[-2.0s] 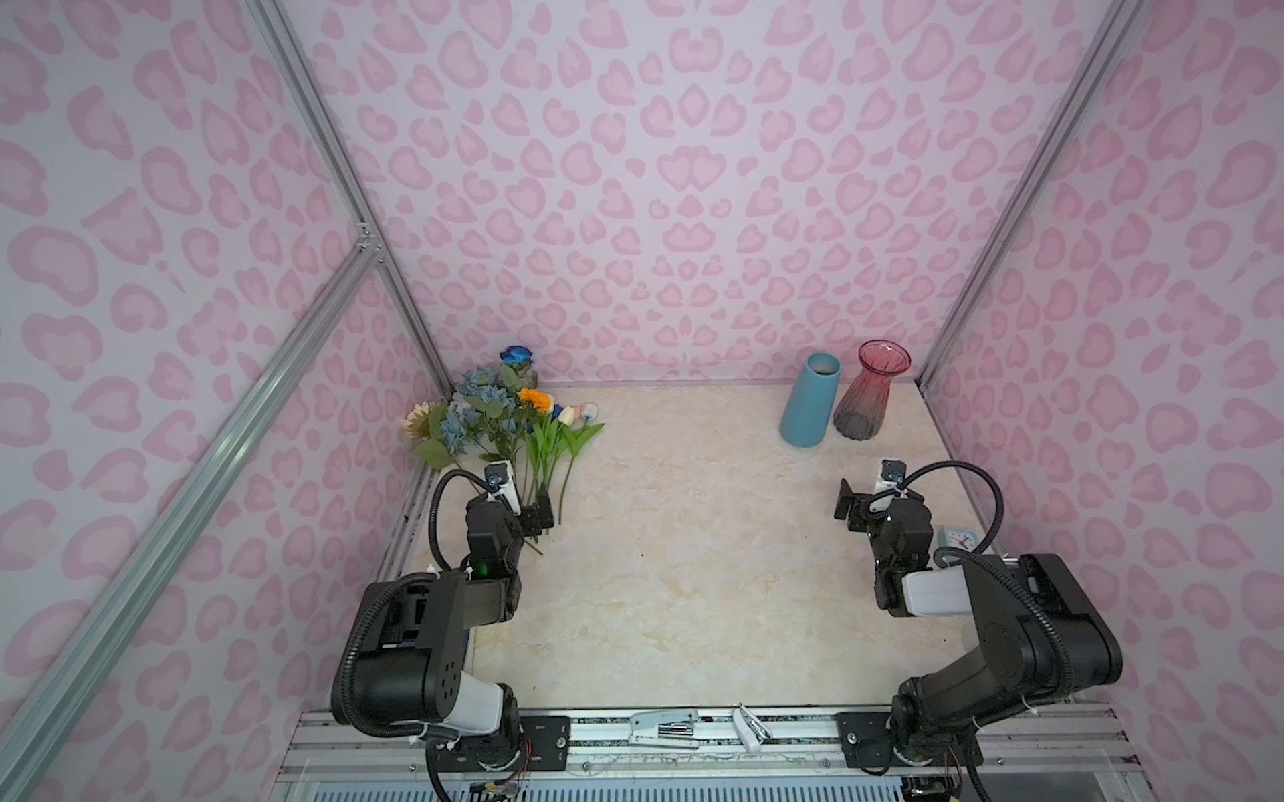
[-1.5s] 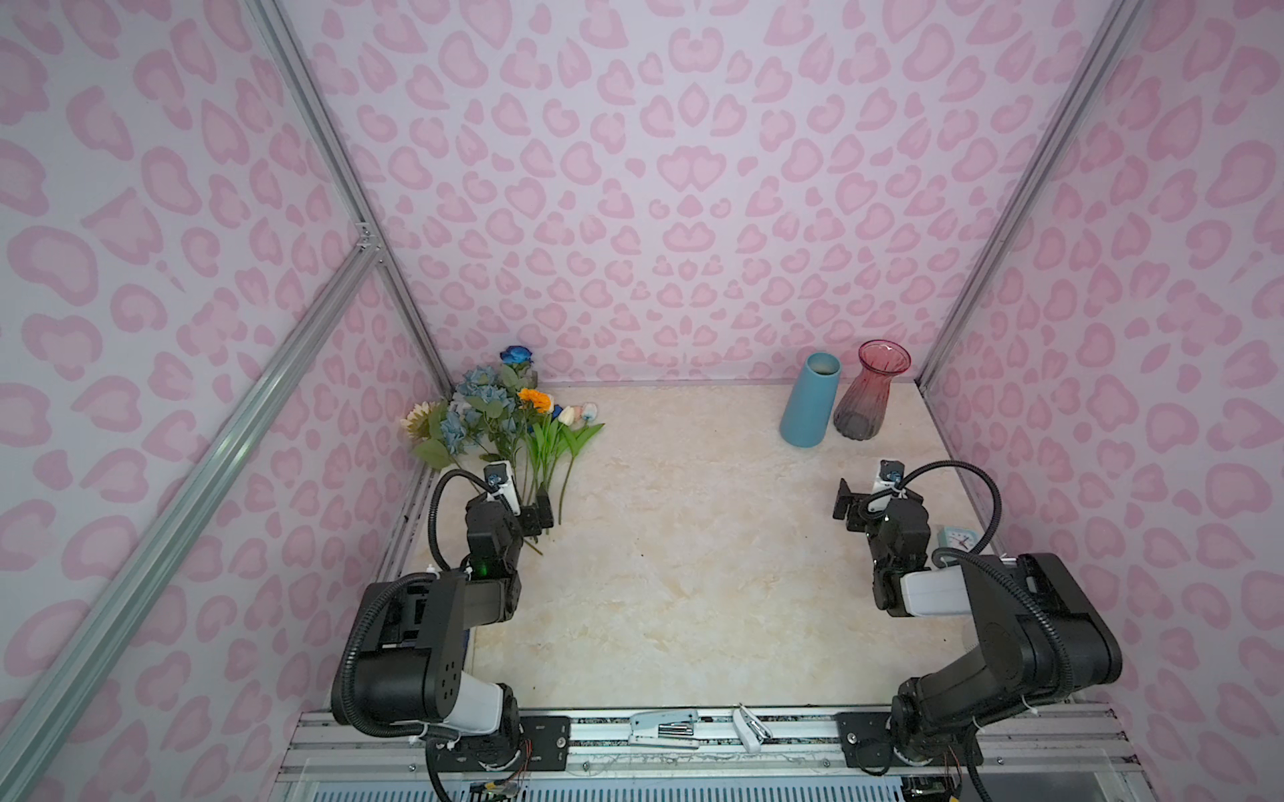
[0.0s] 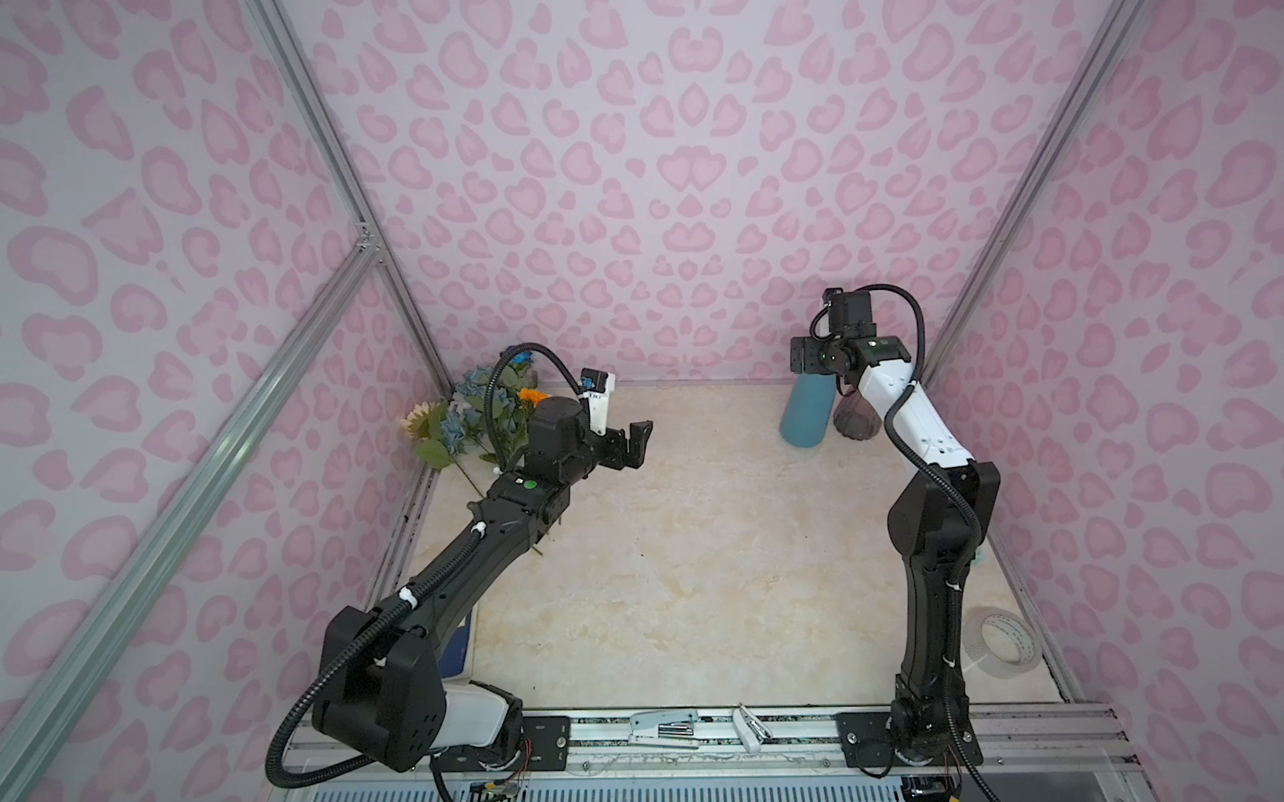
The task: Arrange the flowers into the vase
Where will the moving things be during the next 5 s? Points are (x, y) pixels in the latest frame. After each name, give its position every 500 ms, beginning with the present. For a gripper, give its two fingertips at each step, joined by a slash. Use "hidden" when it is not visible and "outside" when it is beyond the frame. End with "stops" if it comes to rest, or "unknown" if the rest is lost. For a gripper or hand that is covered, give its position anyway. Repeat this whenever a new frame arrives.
teal ceramic vase: (810, 401) (809, 401) (807, 401) (792, 421) (743, 475) (699, 513) (691, 506) (685, 500) (677, 497) (674, 501) (668, 505)
robot's left gripper: (604, 413)/(651, 425) (607, 417)/(653, 429) (606, 418)/(653, 431) (591, 422)/(640, 431) (547, 426)/(597, 423) (517, 437)/(560, 431) (514, 452)/(545, 450) (510, 448)/(539, 446) (532, 453)/(558, 455) stops
robot's right gripper: (796, 354)/(844, 352) (796, 370)/(837, 366) (796, 366)/(831, 363) (783, 388)/(819, 381) (709, 462)/(741, 441) (667, 493)/(693, 464) (666, 487)/(693, 459) (666, 478)/(691, 453) (661, 472)/(686, 448) (652, 478)/(678, 449) (649, 467)/(676, 435)

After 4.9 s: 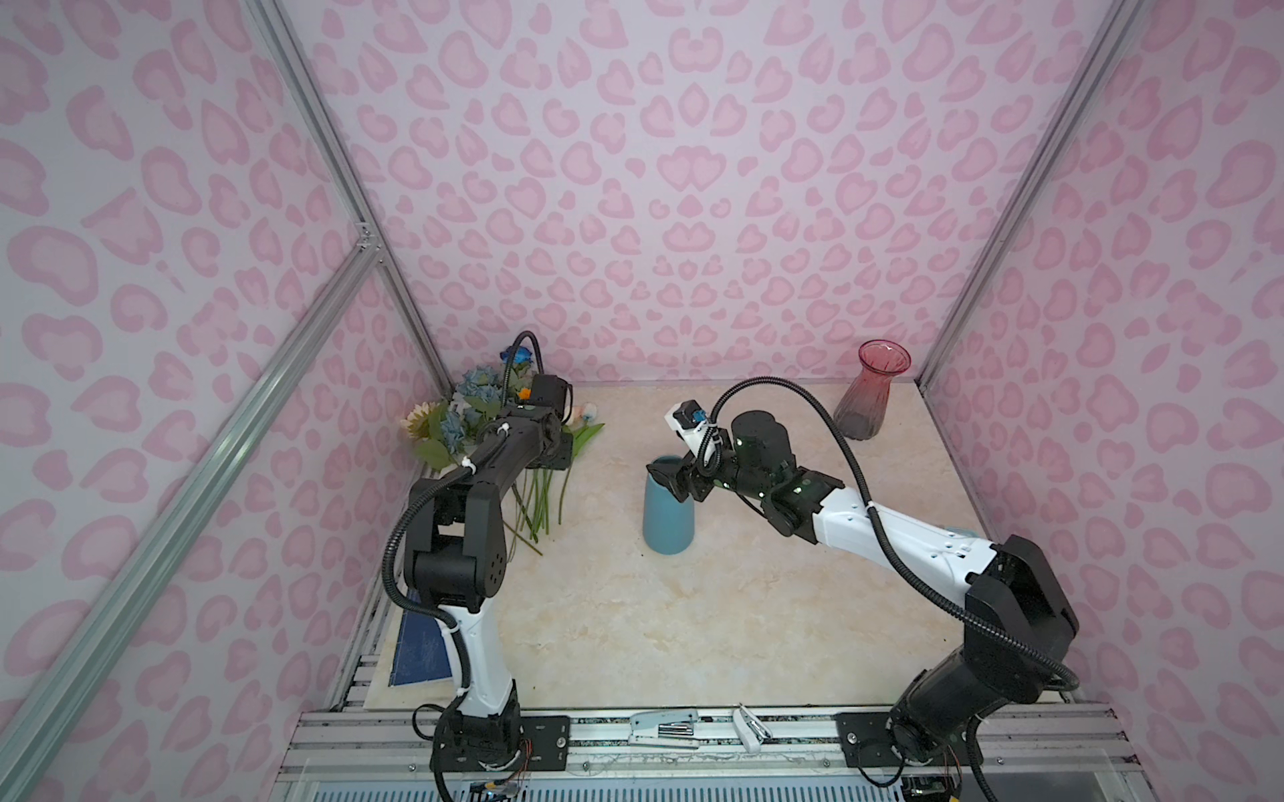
dark blue rose: (518, 415) (518, 415) (518, 415) (516, 405) (517, 356) (535, 278) (590, 227) (644, 302) (680, 344) (712, 372) (737, 394)
robot's left gripper: (533, 457)/(555, 459) (512, 445)/(533, 445) (517, 448)/(532, 448) (523, 453)/(525, 453) (519, 427)/(521, 427) (581, 365)/(583, 365) (659, 331)/(660, 332) (676, 386)/(677, 387) (689, 437)/(690, 438) (689, 444)/(696, 449) (678, 440)/(687, 446)
robot's right gripper: (648, 468)/(675, 435) (668, 443)/(702, 410) (679, 446)/(714, 414) (681, 446)/(717, 414) (680, 445)/(715, 414) (702, 432)/(741, 408) (717, 424)/(758, 405) (719, 425)/(760, 406) (718, 432)/(758, 412) stops

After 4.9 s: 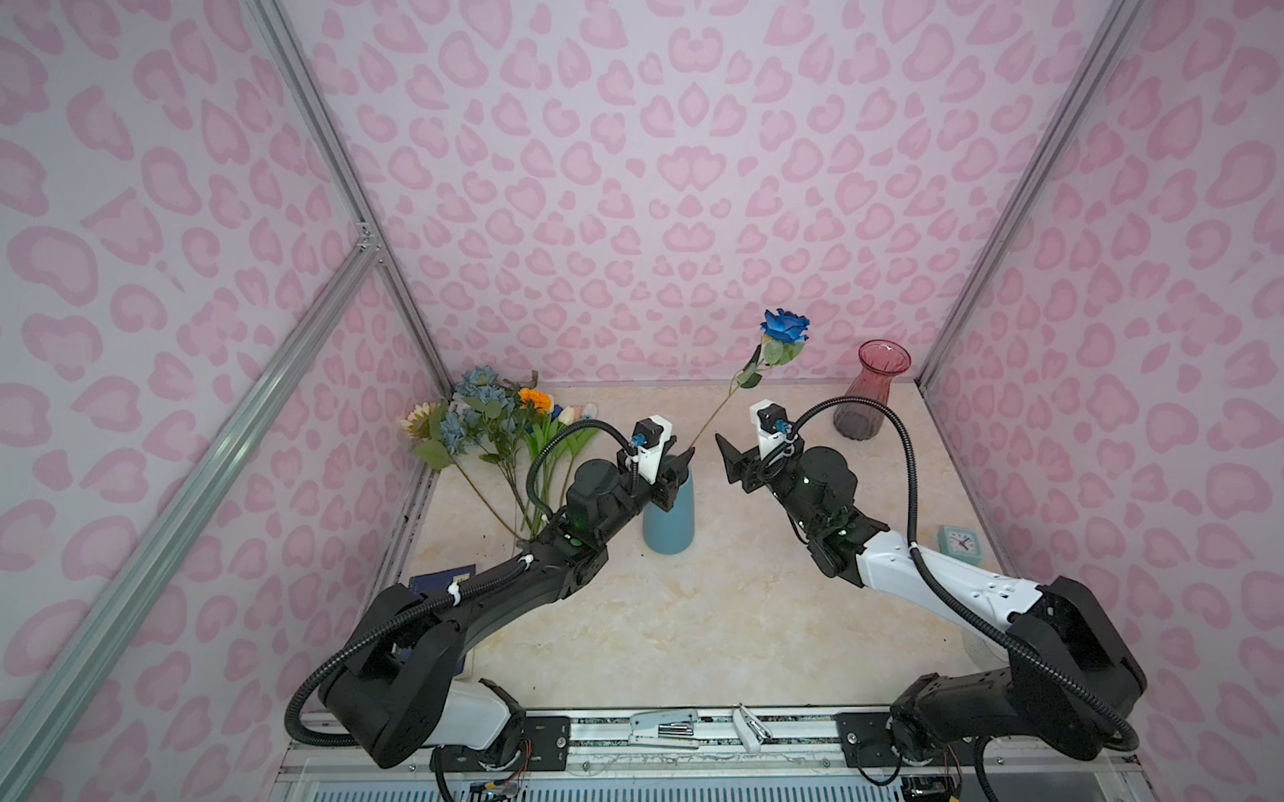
light blue rose bunch: (488, 425) (488, 425) (488, 425) (488, 425) (488, 425) (492, 425) (498, 421) (494, 419) (484, 414) (481, 398) (488, 355)
robot's left gripper: (676, 438)/(693, 450) (674, 449)/(679, 452) (597, 402)/(621, 408) (494, 460)/(526, 450) (499, 470)/(519, 466) (507, 472)/(521, 469) (513, 466)/(514, 466) (503, 456)/(504, 456) (493, 443)/(493, 443) (487, 454)/(488, 454) (496, 409)/(497, 408)
robot's right gripper: (717, 436)/(757, 416) (710, 434)/(749, 411) (694, 442)/(730, 414) (696, 455)/(731, 426) stops

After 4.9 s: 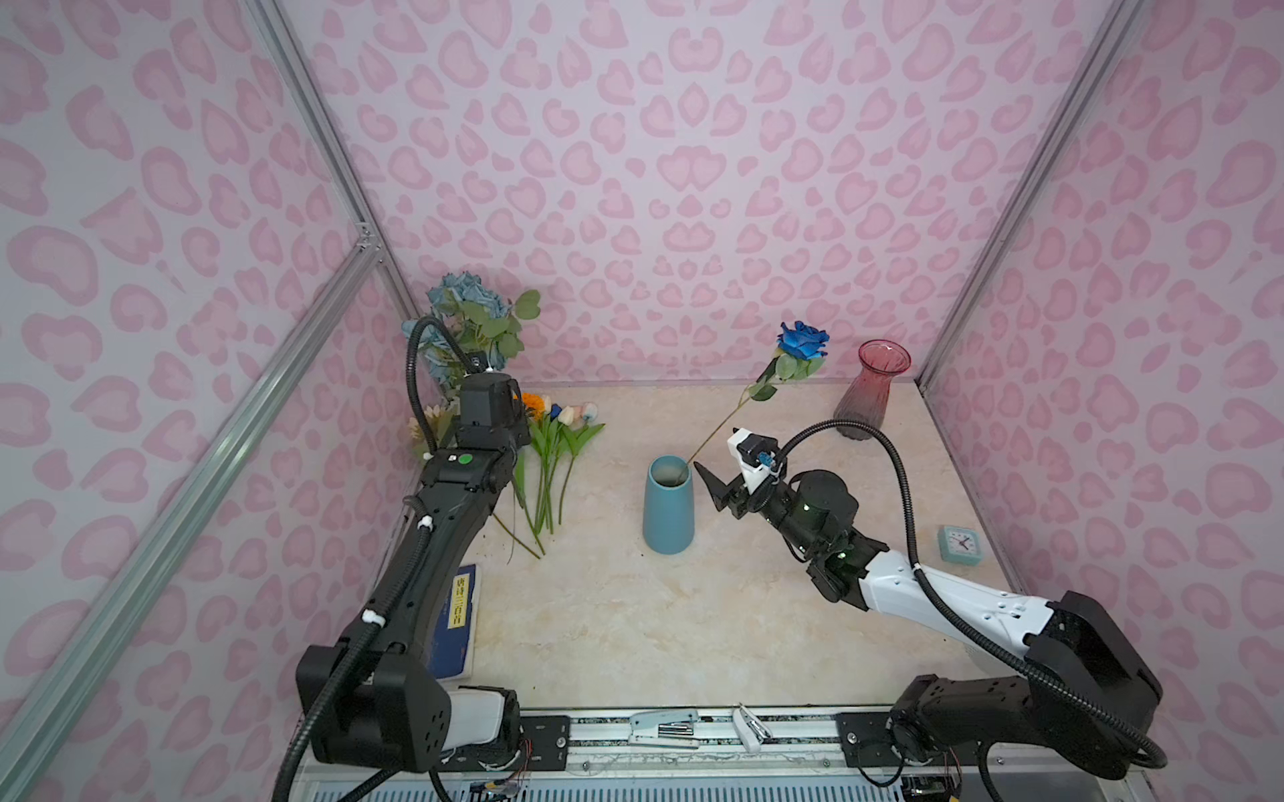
light blue rose bunch: (478, 361) (556, 318) (628, 290) (658, 305) (669, 312) (671, 341) (673, 369) (677, 398) (681, 418) stops
robot's left gripper: (491, 411)/(493, 411) (550, 386)/(551, 386) (615, 383)/(616, 383) (654, 395)/(654, 395) (658, 392)/(659, 392) (660, 417)/(661, 418) (660, 444)/(660, 445) (664, 453)/(668, 456) (646, 449)/(661, 458) (567, 446)/(592, 453) (469, 409)/(497, 401)
robot's right gripper: (695, 463)/(732, 432) (695, 465)/(731, 434) (692, 464)/(728, 432) (689, 461)/(725, 428) (687, 462)/(722, 428) (685, 462)/(721, 429) (681, 463)/(716, 429) (676, 463)/(710, 428) (674, 465)/(708, 430) (679, 481)/(712, 445) (696, 492)/(733, 457)

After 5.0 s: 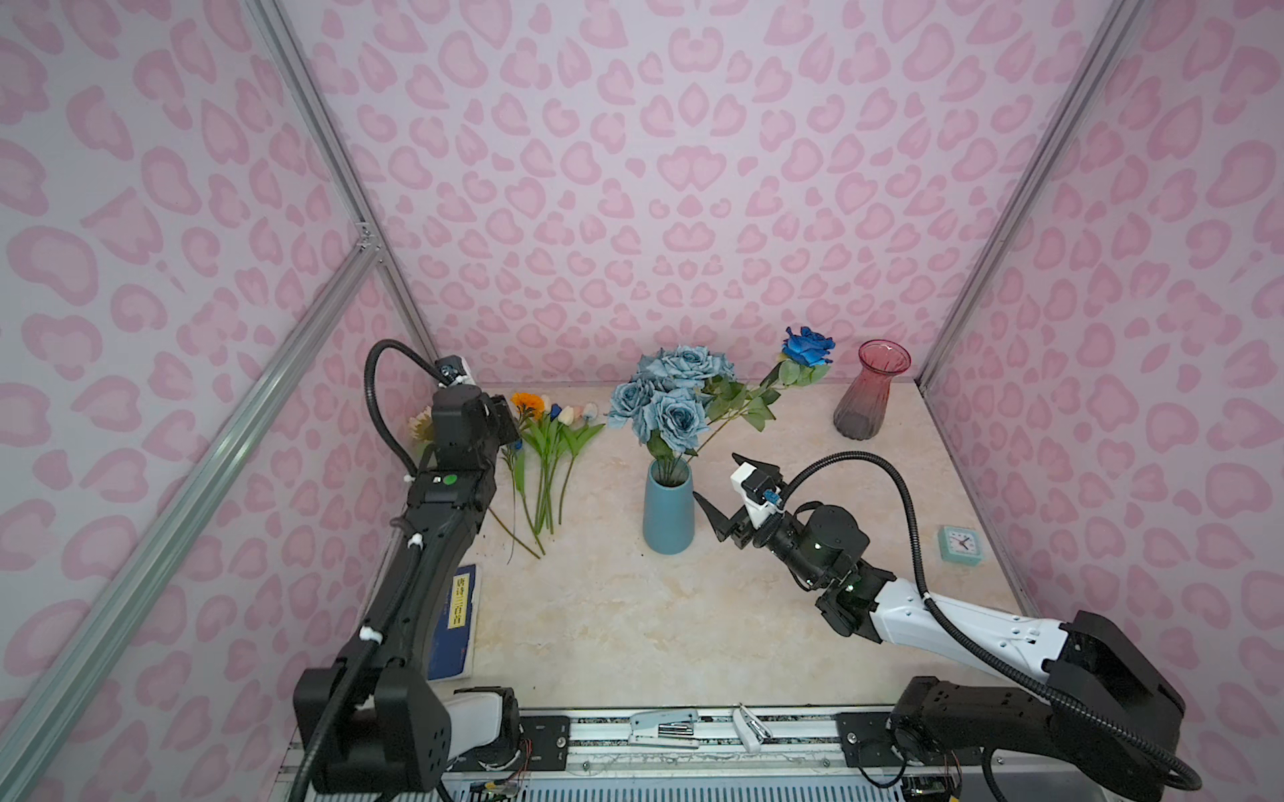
cream sunflower: (461, 467) (461, 467) (461, 467) (463, 469) (462, 450) (479, 416) (508, 380) (536, 345) (557, 315) (577, 313) (592, 343)
robot's left gripper: (470, 408)/(500, 400) (450, 482)/(473, 470) (462, 494)/(480, 486) (476, 491)/(479, 489) (467, 476)/(469, 475) (457, 428)/(459, 428) (514, 400)/(516, 399) (577, 411)/(579, 411) (606, 387)/(608, 388) (622, 375)/(623, 376) (622, 396)/(624, 397)
robot's right gripper: (695, 493)/(731, 457) (699, 487)/(736, 455) (700, 488)/(737, 455) (700, 488)/(737, 454) (698, 486)/(735, 452) (702, 482)/(740, 450) (708, 477)/(748, 447) (706, 471)/(746, 441) (703, 472)/(743, 442) (702, 467)/(742, 436) (716, 466)/(758, 437)

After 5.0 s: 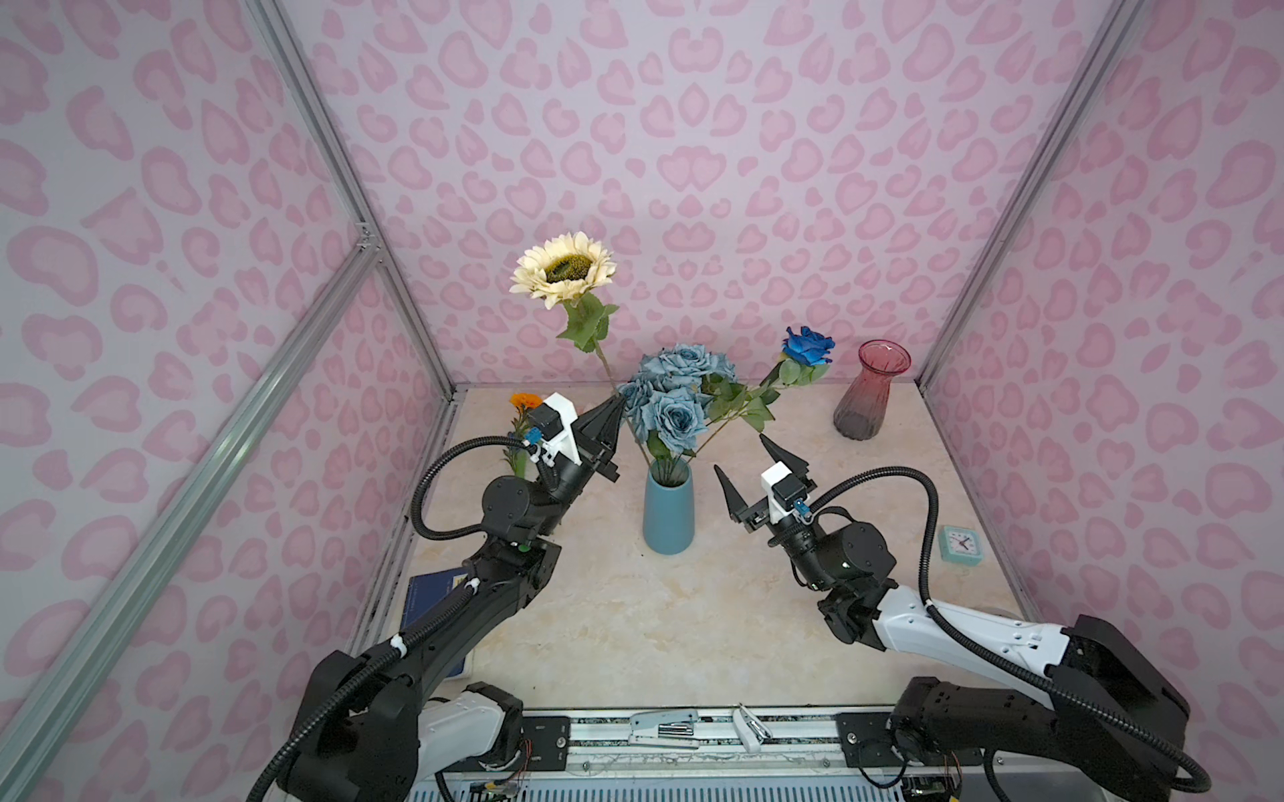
cream sunflower: (592, 343) (598, 359) (612, 373) (624, 421) (626, 439) (614, 440) stops
robot's left gripper: (622, 396)/(624, 397) (625, 409)/(626, 410) (634, 421)/(636, 422) (645, 436)/(653, 442) (625, 434)/(647, 448) (568, 452)/(610, 468) (498, 457)/(541, 450) (484, 470)/(513, 456) (504, 486)/(518, 482) (515, 495)/(518, 495) (508, 486)/(509, 486)

